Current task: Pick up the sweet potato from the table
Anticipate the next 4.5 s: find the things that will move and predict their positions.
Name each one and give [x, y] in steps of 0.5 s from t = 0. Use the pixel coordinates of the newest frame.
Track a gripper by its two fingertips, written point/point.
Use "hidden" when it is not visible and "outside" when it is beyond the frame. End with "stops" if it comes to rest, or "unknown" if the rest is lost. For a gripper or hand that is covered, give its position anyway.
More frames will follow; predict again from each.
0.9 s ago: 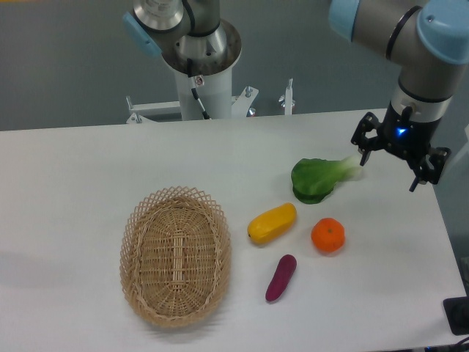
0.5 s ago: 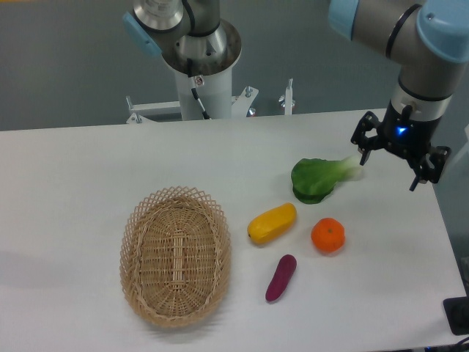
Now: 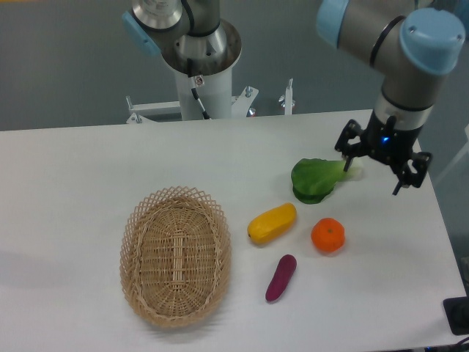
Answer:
purple sweet potato: [281, 278] [281, 278] [281, 278] [281, 278] [281, 278] [281, 278] [285, 280] [292, 279] [306, 261] [320, 238]
gripper: [396, 188]/[351, 167] [353, 232]/[309, 214] [313, 273]/[276, 252] [299, 282]/[262, 263] [303, 283]/[267, 265] [299, 282]/[275, 270] [294, 279]/[282, 273] [302, 280]/[290, 275] [317, 262]/[304, 256] [333, 239]/[320, 231]

